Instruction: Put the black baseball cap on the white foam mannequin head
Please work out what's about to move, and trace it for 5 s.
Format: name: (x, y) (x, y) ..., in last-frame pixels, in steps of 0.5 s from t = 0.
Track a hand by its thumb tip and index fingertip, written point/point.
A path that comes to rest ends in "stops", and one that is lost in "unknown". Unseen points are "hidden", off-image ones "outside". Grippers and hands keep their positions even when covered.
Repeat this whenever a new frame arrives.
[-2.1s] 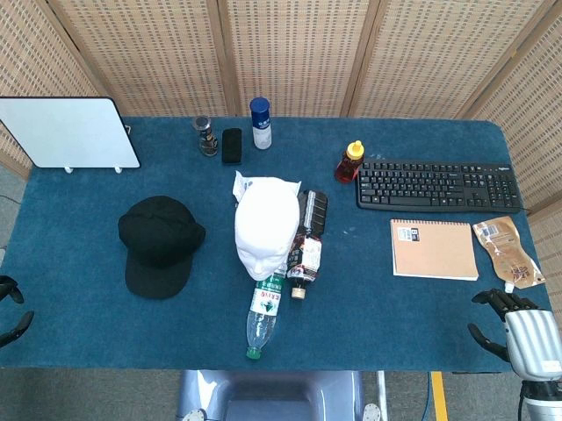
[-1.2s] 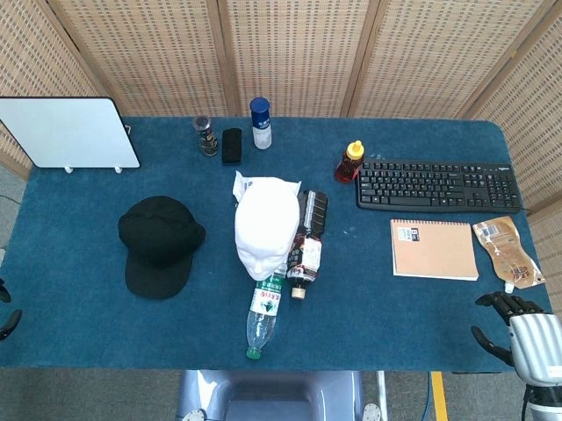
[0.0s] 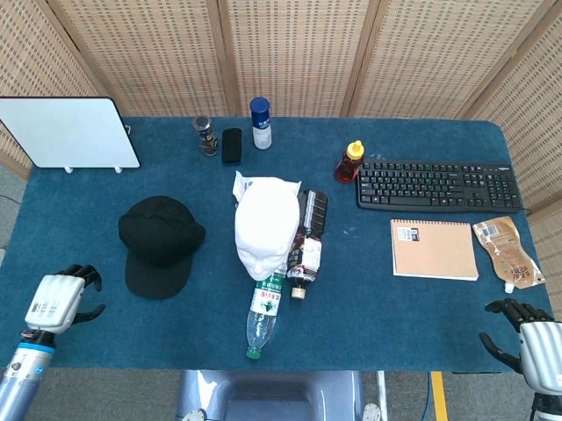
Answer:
black baseball cap: (161, 246) (161, 246) (161, 246) (161, 246) (161, 242) (164, 224) (172, 201) (173, 196) (170, 195) (162, 192) (163, 178)
left robot hand: (104, 306)/(98, 289) (137, 300)/(134, 276) (150, 299)/(148, 277) (152, 298)/(149, 276) (155, 292)/(150, 270) (157, 271)/(153, 253) (165, 241)/(160, 219) (164, 231)/(159, 211) (159, 227)/(158, 210) (143, 217)/(143, 201) (138, 194)/(137, 179)
right robot hand: (481, 333)/(485, 309) (486, 337)/(491, 312) (490, 339)/(495, 314) (493, 339)/(498, 315) (499, 340)/(505, 316) (509, 340)/(516, 316) (525, 341)/(534, 317) (530, 340)/(540, 316) (529, 338)/(539, 315) stops

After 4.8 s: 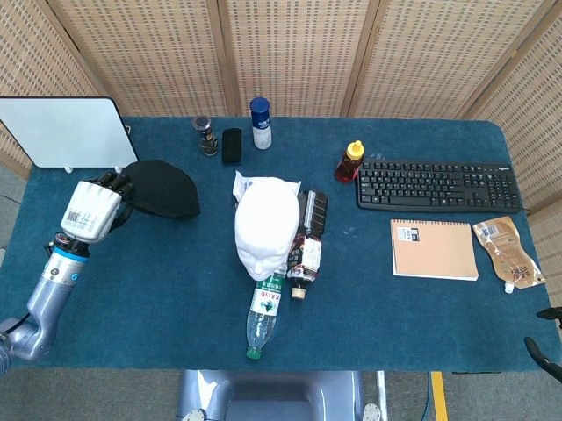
black baseball cap: (157, 189) (172, 161) (203, 132) (266, 146) (274, 178) (268, 203) (265, 214) (262, 217) stops
left robot hand: (133, 203)/(133, 189) (144, 181)/(143, 165) (174, 156)/(173, 137) (234, 172)/(237, 152) (247, 205)/(251, 186) (242, 233)/(248, 216) (237, 249)/(243, 232) (233, 251)/(240, 232) (224, 253)/(235, 223) (192, 259)/(208, 216) (148, 278)/(154, 244)
right robot hand: (526, 338)/(537, 315) (526, 338)/(537, 315) (528, 339)/(539, 316) (533, 340)/(544, 318) (537, 343)/(548, 320) (531, 342)/(542, 319) (531, 343)/(543, 320) (531, 343)/(542, 321) (531, 343)/(542, 321) (528, 341)/(538, 318) (517, 339)/(526, 315)

